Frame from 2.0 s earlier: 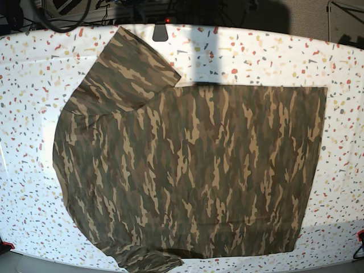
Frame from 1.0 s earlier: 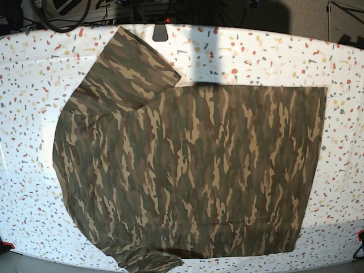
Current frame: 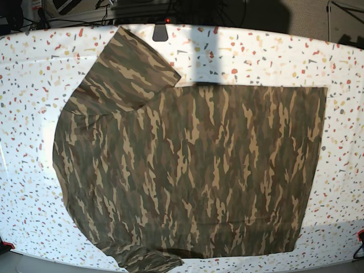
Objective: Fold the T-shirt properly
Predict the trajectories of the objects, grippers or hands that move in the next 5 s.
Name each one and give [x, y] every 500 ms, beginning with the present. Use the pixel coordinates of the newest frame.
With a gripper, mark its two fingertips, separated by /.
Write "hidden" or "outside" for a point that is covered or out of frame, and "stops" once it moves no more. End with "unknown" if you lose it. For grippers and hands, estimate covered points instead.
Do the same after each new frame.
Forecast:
camouflage T-shirt: [180, 162] [180, 162] [180, 162] [180, 162] [180, 162] [180, 162] [180, 162] [180, 162] [180, 162] [180, 162] [179, 154]
robot's left gripper: outside outside [318, 46]/[308, 37] [320, 88]/[310, 73] [311, 91]/[304, 76] [321, 96]/[317, 85] [318, 87]/[317, 86] [316, 88]/[316, 87] [316, 88]/[316, 87] [316, 88]/[316, 87] [315, 85]/[314, 84]
robot's right gripper: outside outside [83, 29]/[76, 37] [75, 45]/[68, 52] [72, 47]/[65, 54] [69, 46]/[62, 53] [78, 54]/[71, 63] [88, 56]/[79, 74] [107, 63]/[101, 80] [104, 67]/[104, 67] [100, 63]/[99, 64]

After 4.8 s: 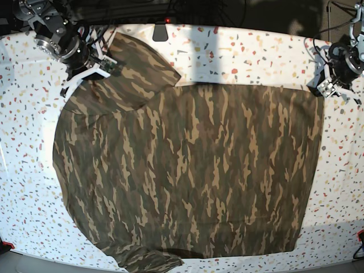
camouflage T-shirt: [180, 162] [178, 143] [180, 123] [179, 128] [178, 136] [176, 147] [176, 152] stops
robot's left gripper: [314, 90]/[314, 89] [320, 82]/[319, 81] [332, 54]/[331, 53] [336, 54]/[335, 54] [341, 88]/[340, 87] [323, 104]/[322, 103] [324, 108]/[323, 107] [324, 110]/[323, 110] [322, 106]/[321, 105] [327, 109]/[317, 105] [336, 105]/[325, 99]
robot's right gripper: [105, 70]/[105, 71] [91, 48]/[91, 48] [98, 19]/[98, 20] [95, 23]/[94, 24] [82, 80]/[81, 81] [72, 99]/[71, 99] [65, 113]/[65, 114] [70, 111]/[69, 112] [80, 107]/[80, 107] [81, 106]/[73, 116] [73, 118]/[64, 128]

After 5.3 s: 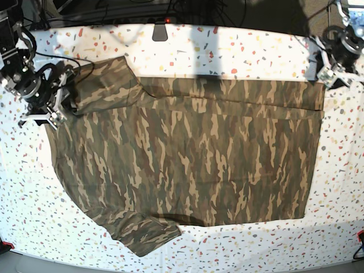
camouflage T-shirt: [176, 151] [176, 151] [176, 151] [176, 150] [176, 150] [176, 150] [176, 150] [177, 147] [179, 123] [181, 114] [181, 113]
robot's left gripper: [326, 89]/[316, 80] [322, 88]/[315, 78] [319, 84]/[318, 84] [316, 83]/[315, 83] [316, 84]/[316, 83] [315, 84]/[314, 84] [315, 84]/[314, 84] [319, 75]/[319, 74] [336, 59]/[335, 59] [351, 55]/[341, 45] outside/[354, 80]
robot's right gripper: [76, 111]/[67, 121] [84, 91]/[76, 102] [88, 85]/[80, 97] [78, 55]/[70, 67] [66, 61]/[59, 72] [66, 72]/[59, 83] [70, 63]/[63, 74] [69, 62]/[69, 63] [65, 30]/[64, 31] [62, 22]/[56, 30] [57, 56]/[47, 64]

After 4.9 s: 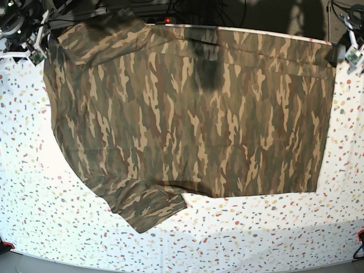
robot's left gripper: [362, 76]/[350, 66] [355, 129]/[343, 124] [345, 185]/[335, 186] [329, 180]/[319, 182] [324, 176]/[314, 178] [313, 172]/[308, 173] [307, 174]/[306, 174] [300, 176]/[299, 176] stops
robot's right gripper: [51, 49]/[42, 57] [74, 96]/[63, 103] [62, 169]/[52, 172] [77, 195]/[68, 197] [93, 192]/[84, 194] [93, 188]/[84, 190] [94, 201]/[85, 203] [102, 193]/[88, 201] [90, 177]/[77, 182] [91, 169]/[83, 171] [90, 178]/[89, 178]

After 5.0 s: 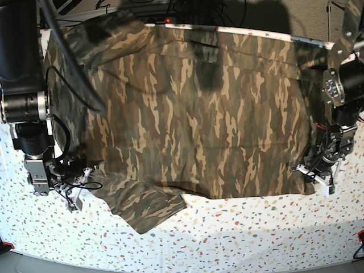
camouflage T-shirt: [180, 114] [178, 119] [177, 120] [177, 112] [177, 98] [175, 88] stops
robot's left gripper: [300, 175]/[300, 175] [295, 180]/[295, 180] [300, 182]/[299, 182] [313, 163]/[312, 163] [315, 139]/[314, 139] [325, 126]/[324, 126] [325, 116]/[324, 116] [333, 117]/[318, 116] [330, 120]/[316, 120] stops
robot's right gripper: [90, 178]/[89, 178] [89, 189]/[88, 190] [91, 186]/[90, 187] [70, 154]/[69, 154] [55, 127]/[54, 127] [58, 101]/[57, 101] [58, 93]/[58, 93] [64, 115]/[48, 121] [88, 154]/[74, 159] [105, 154]/[92, 158] [117, 155]/[113, 156]

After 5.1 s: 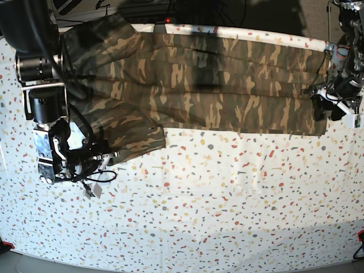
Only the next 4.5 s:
robot's left gripper: [330, 120]/[316, 120] [330, 120]/[316, 120] [331, 119]/[316, 119] [331, 119]/[316, 119] [331, 119]/[316, 119] [330, 118]/[316, 118] [338, 107]/[325, 108] [343, 86]/[334, 90] [330, 89]/[327, 94] [319, 87]/[310, 89]
robot's right gripper: [115, 155]/[114, 155] [121, 163]/[120, 164] [153, 100]/[152, 101] [159, 76]/[158, 77] [172, 67]/[164, 81] [149, 101]/[138, 115] [113, 115]/[101, 126] [116, 111]/[104, 122] stops

